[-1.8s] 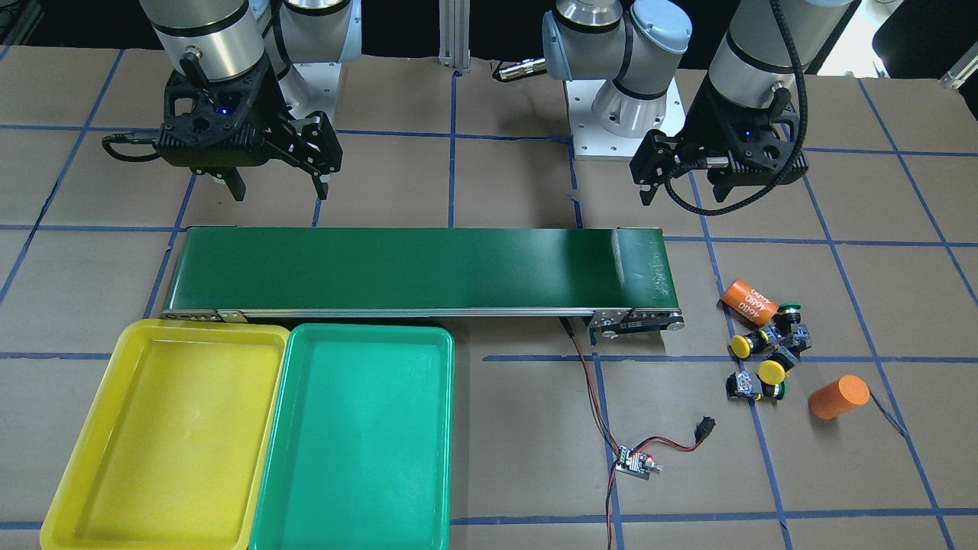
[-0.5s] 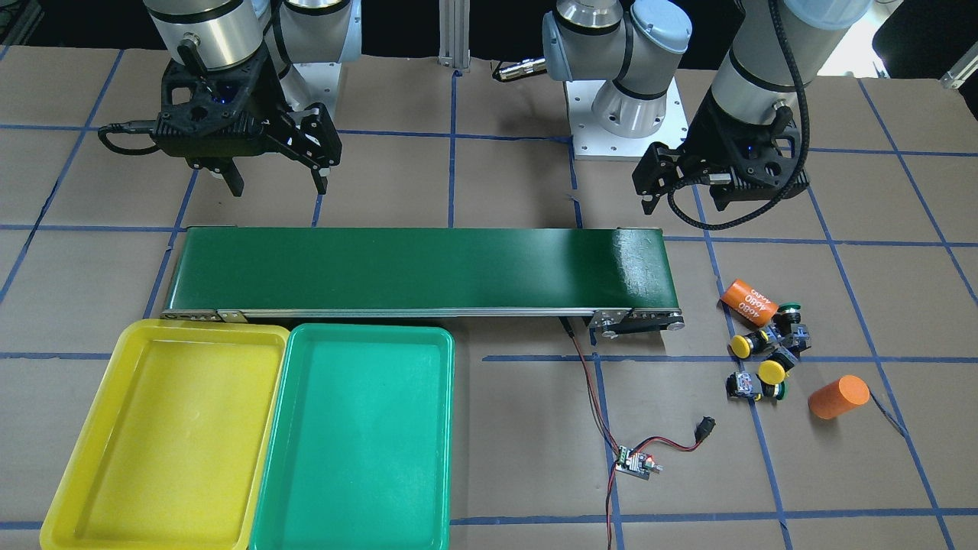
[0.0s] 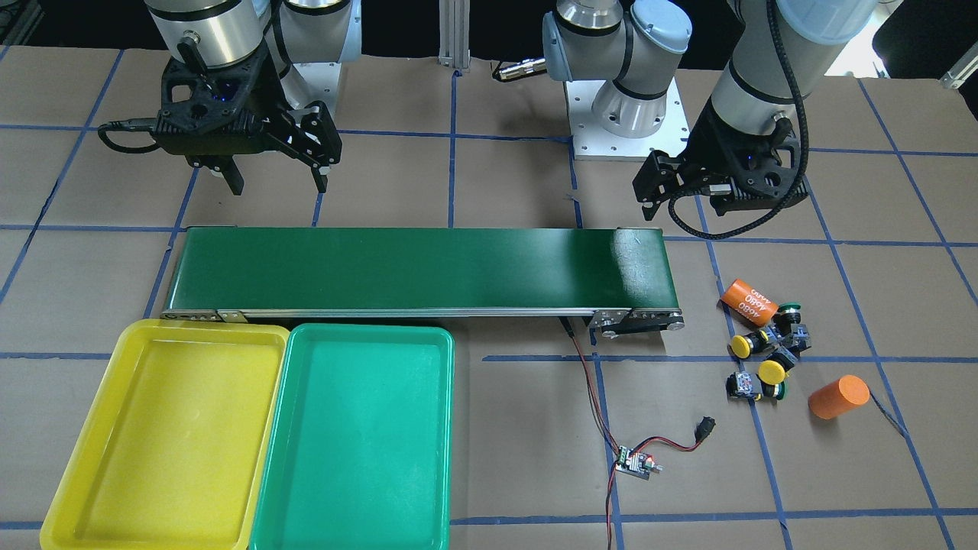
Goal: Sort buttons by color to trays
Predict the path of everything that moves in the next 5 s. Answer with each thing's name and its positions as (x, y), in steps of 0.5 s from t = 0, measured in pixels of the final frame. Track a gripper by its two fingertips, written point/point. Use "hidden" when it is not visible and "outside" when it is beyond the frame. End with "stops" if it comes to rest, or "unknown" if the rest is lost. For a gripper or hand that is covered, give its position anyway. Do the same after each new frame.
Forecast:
robot's left gripper: (713, 212)/(648, 216) (713, 213)/(647, 216) (710, 202)/(644, 204) (708, 202)/(641, 204) (712, 206)/(646, 209) (721, 213)/(656, 217) (797, 263)/(733, 267) (875, 336)/(813, 336) (900, 390)/(840, 387) (873, 406)/(818, 402) (877, 405)/(825, 402)

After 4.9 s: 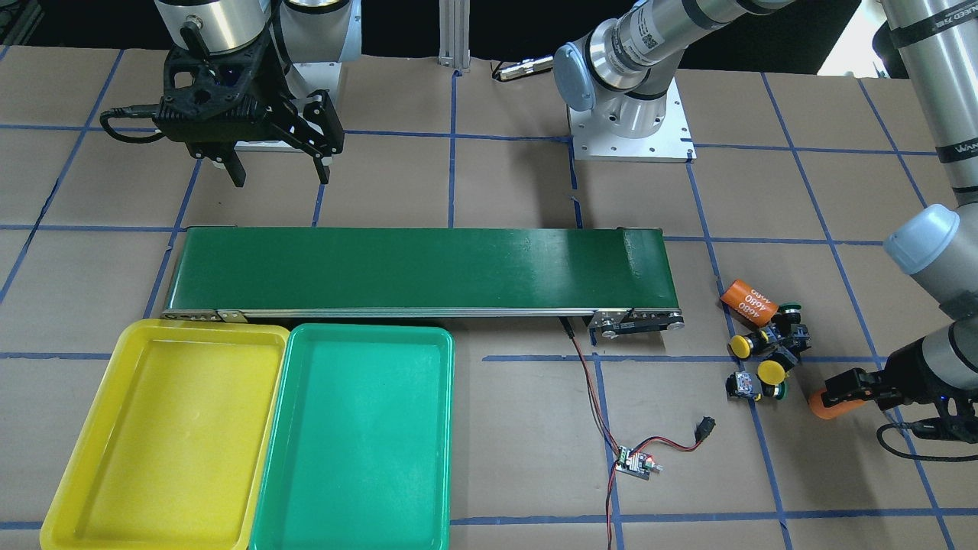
plain orange cylinder: (839, 397) (842, 397) (839, 392) (764, 329) (688, 266) (663, 263) (646, 267) (631, 269) (620, 267) (609, 265) (597, 264)
robot's left gripper: (876, 405)/(824, 402) (860, 406)/(833, 405) (865, 401)/(837, 401) (805, 330)/(774, 330) (703, 267)/(673, 266) (675, 262)/(647, 261) (662, 273)/(634, 271) (676, 267)/(624, 264) (735, 250)/(674, 247) (797, 253)/(741, 241) (773, 281)/(722, 263)

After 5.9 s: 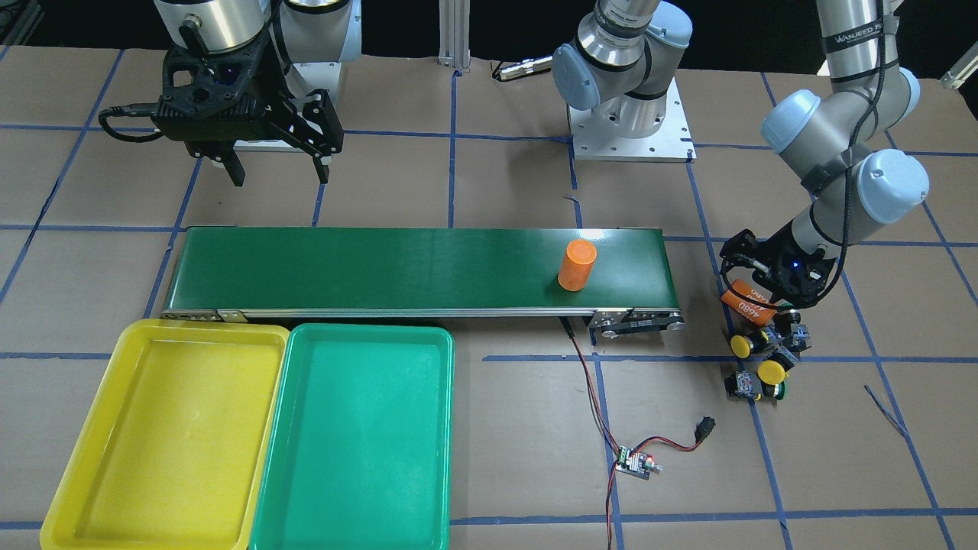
plain orange cylinder: (576, 264) (564, 264) (552, 264) (540, 264) (528, 264) (515, 264) (503, 264) (491, 264) (479, 264) (466, 264) (453, 264)
orange cylinder with white lettering: (749, 301) (749, 301) (753, 301) (758, 301) (760, 300) (759, 299) (768, 300) (771, 303) (749, 306) (727, 308) (688, 294)
robot's left gripper: (768, 299)/(723, 272) (774, 303)/(730, 277) (775, 305)/(730, 279) (779, 307)/(733, 281) (778, 308)/(732, 282) (766, 308)/(734, 290) (775, 305)/(748, 294) (794, 304)/(765, 304) (804, 307)/(781, 317) (769, 310)/(757, 332) (679, 293)/(671, 316)

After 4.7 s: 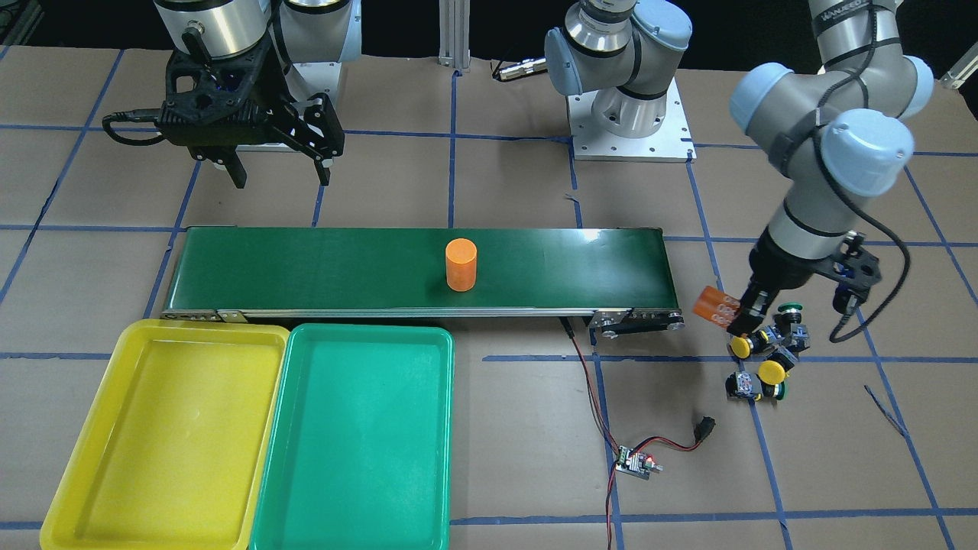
plain orange cylinder: (462, 264) (449, 264) (436, 264) (423, 264) (410, 264) (397, 264) (385, 264) (373, 264) (361, 264) (349, 264) (336, 264)
orange cylinder with white lettering: (720, 309) (671, 286) (626, 264) (616, 266) (606, 268) (595, 269) (584, 269) (573, 269) (562, 269) (551, 269) (539, 269)
green push button: (793, 324) (793, 324) (793, 324) (793, 324) (793, 324) (793, 324) (793, 324) (793, 323) (792, 323) (787, 316) (778, 302)
robot's left gripper: (741, 309)/(731, 332) (661, 280)/(653, 303) (647, 259)/(640, 284) (668, 249)/(649, 289) (776, 255)/(737, 285) (828, 267)/(780, 280) (827, 287)/(776, 288) (826, 303)/(774, 290) (820, 316)/(771, 297) (802, 324)/(771, 311) (800, 319)/(783, 313)

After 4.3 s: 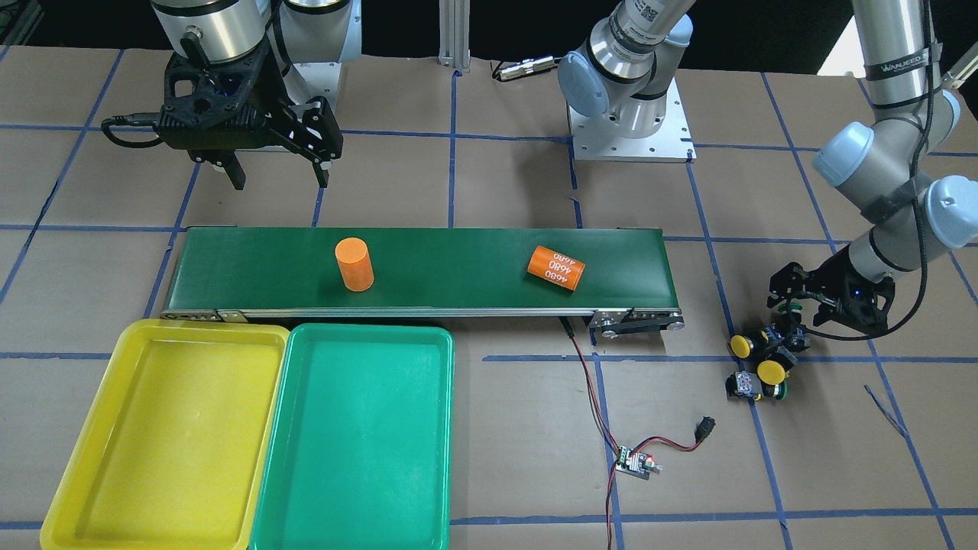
plain orange cylinder: (355, 264) (342, 264) (330, 264) (318, 264) (305, 264) (293, 264) (281, 264) (269, 264) (258, 264) (246, 264) (234, 264)
orange cylinder with white lettering: (556, 269) (545, 269) (533, 269) (521, 269) (510, 268) (499, 267) (489, 266) (479, 265) (469, 264) (458, 264) (447, 264)
green push button: (792, 322) (782, 308) (773, 295) (753, 282) (705, 274) (657, 266) (638, 264) (627, 265) (616, 266) (606, 266) (596, 266)
robot's left gripper: (813, 321)/(769, 304) (794, 322)/(778, 316) (803, 302)/(785, 297) (741, 275)/(722, 272) (673, 263)/(655, 261) (657, 260)/(638, 257) (686, 261)/(636, 254) (762, 299)/(705, 290) (823, 355)/(767, 331) (806, 379)/(759, 349) (786, 380)/(761, 363)

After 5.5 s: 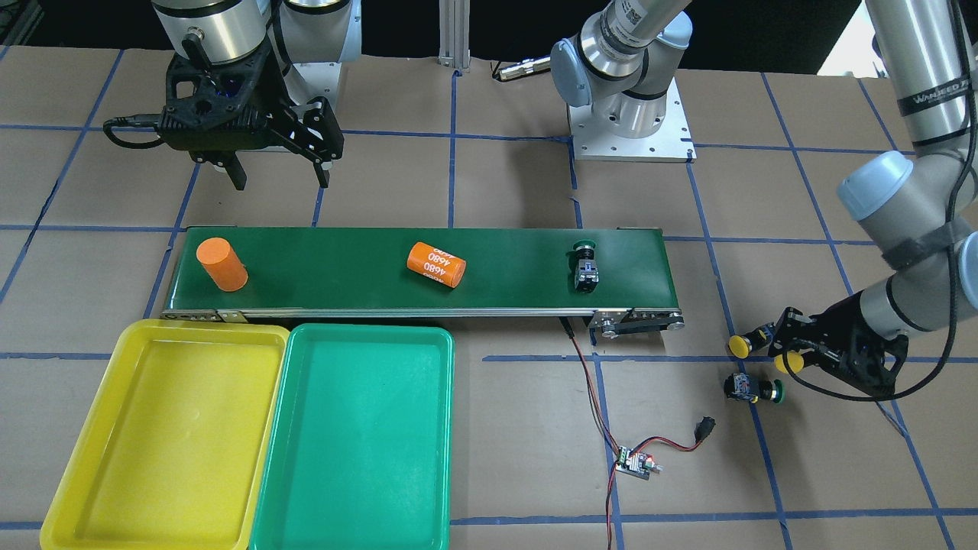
plain orange cylinder: (222, 264) (209, 264) (196, 264) (184, 264) (169, 264) (158, 276) (151, 292) stops
orange cylinder with white lettering: (436, 264) (424, 264) (412, 264) (401, 264) (389, 264) (378, 264) (365, 264) (353, 264) (341, 264) (329, 264) (317, 264)
green push button: (585, 266) (574, 266) (563, 266) (552, 266) (540, 266) (528, 266) (517, 266) (504, 266) (493, 266) (482, 266) (470, 266)
yellow push button: (790, 353) (746, 324) (701, 295) (657, 266) (647, 276) (635, 278) (622, 277) (611, 277) (600, 277) (589, 277) (578, 277)
green push button: (753, 388) (753, 388) (753, 388) (753, 388) (753, 388) (753, 388) (753, 388) (754, 388) (755, 390) (759, 392) (774, 396)
robot's left gripper: (790, 363)/(769, 352) (774, 315)/(753, 312) (701, 274)/(681, 275) (661, 270)/(641, 271) (664, 273)/(628, 276) (708, 287)/(658, 293) (762, 346)/(714, 358) (773, 382)/(727, 396) (777, 377)/(736, 396) (769, 380)/(731, 399) (760, 387)/(738, 398)

